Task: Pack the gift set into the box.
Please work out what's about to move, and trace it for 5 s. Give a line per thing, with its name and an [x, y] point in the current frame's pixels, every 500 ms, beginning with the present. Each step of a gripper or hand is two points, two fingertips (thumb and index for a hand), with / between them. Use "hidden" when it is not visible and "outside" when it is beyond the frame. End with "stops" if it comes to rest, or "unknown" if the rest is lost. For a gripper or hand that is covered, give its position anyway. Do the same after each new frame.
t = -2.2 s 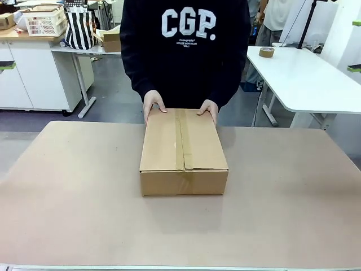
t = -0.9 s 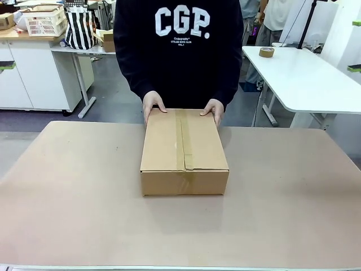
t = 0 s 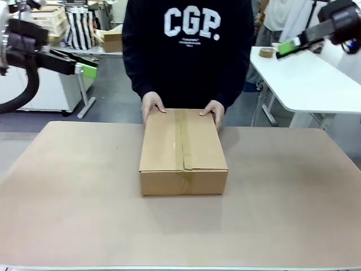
robot's left gripper: [96, 73]/[97, 66] [101, 67]/[99, 52] [127, 92]/[128, 72] [158, 146]/[161, 124] [160, 144]/[162, 122] [163, 142]/[162, 124] [166, 152]/[166, 136] stops
robot's right gripper: [276, 58]/[278, 51] [277, 53]/[273, 59] [239, 73]/[240, 83] [215, 118]/[215, 134] [211, 123]/[212, 138] [193, 135]/[196, 150] [197, 135]/[201, 149] stops

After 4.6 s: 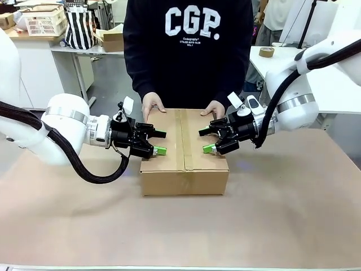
brown packing tape roll: [267, 53] [267, 53] [267, 53] [267, 52] [267, 50] [267, 44] [233, 48] [195, 57] [184, 64] [179, 76] [181, 90]
hand on the left: [165, 112]/[146, 123] [159, 109]/[147, 120] outside outside [227, 107]/[219, 111] [227, 100]/[221, 103] [221, 66]/[224, 71] [197, 47]/[201, 60] [187, 56]/[190, 62] [182, 73]/[187, 78] [184, 109]/[190, 113]
hand on the right: [202, 115]/[218, 129] [206, 111]/[217, 125] [214, 100]/[217, 108] [236, 79]/[237, 81] [260, 56]/[263, 53] [261, 43]/[265, 40] [228, 45]/[233, 50] [201, 53]/[200, 59] [190, 59]/[190, 65] [183, 65]/[185, 74] [180, 75]/[188, 86]

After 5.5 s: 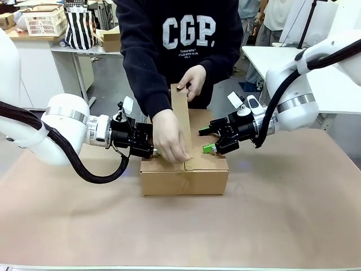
brown packing tape roll: [179, 98] [182, 104] [183, 108] [183, 110] [183, 107] [182, 103] [180, 94] [179, 96] [180, 103] [181, 108] [181, 113]
hand on the left: [184, 151]/[190, 158] [190, 172]/[192, 180] [189, 180]/[190, 188] [188, 185]/[186, 196] [201, 135]/[200, 148] [185, 110]/[188, 126] [183, 111]/[186, 127] [184, 113]/[187, 128] [186, 118]/[187, 130] [184, 114]/[187, 124] [182, 111]/[187, 118]
hand on the right: [179, 88]/[187, 95] [180, 98]/[189, 102] [183, 102]/[191, 106] [182, 103]/[190, 106] [183, 95]/[191, 102] [180, 91]/[190, 99] [178, 82]/[187, 89] [175, 84]/[186, 90] [176, 93]/[187, 98] [176, 98]/[186, 103] [177, 103]/[186, 109]

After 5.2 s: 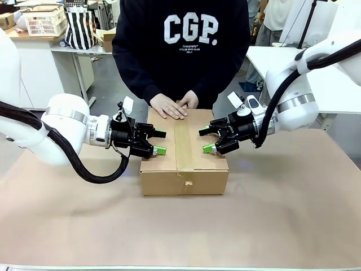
hand on the left: [182, 110]/[187, 115] [181, 108]/[186, 113] [179, 106]/[185, 108] [177, 106]/[183, 106] outside outside [147, 116]/[144, 125] [147, 117]/[144, 126] [147, 119]/[143, 126] stops
hand on the right: [177, 105]/[186, 111] [178, 104]/[187, 111] [183, 105]/[191, 112] [186, 108]/[195, 112] outside outside outside outside outside outside [226, 125]/[231, 129]
robot's left gripper: [167, 152]/[167, 135] [167, 152]/[167, 136] [167, 152]/[167, 135] [167, 152]/[167, 135] [167, 152]/[167, 135] [167, 152]/[167, 135] [167, 151]/[167, 135] [157, 139]/[158, 135] [134, 130]/[140, 132] [133, 128]/[137, 135] [79, 89]/[88, 115]
robot's right gripper: [198, 135]/[202, 150] [198, 135]/[202, 150] [198, 135]/[202, 150] [198, 135]/[202, 150] [198, 135]/[202, 150] [198, 135]/[202, 150] [198, 135]/[202, 149] [199, 136]/[203, 146] [199, 136]/[203, 146] [200, 136]/[203, 145] [213, 118]/[219, 117]

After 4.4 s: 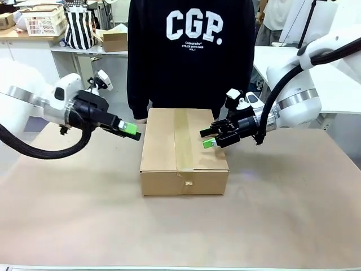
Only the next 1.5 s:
robot's left gripper: [139, 134]/[143, 137] [89, 95]/[97, 118] [67, 96]/[78, 121] [67, 99]/[77, 123]
robot's right gripper: [200, 136]/[203, 145] [208, 122]/[214, 125] [254, 125]/[255, 108] [265, 128]/[267, 110]

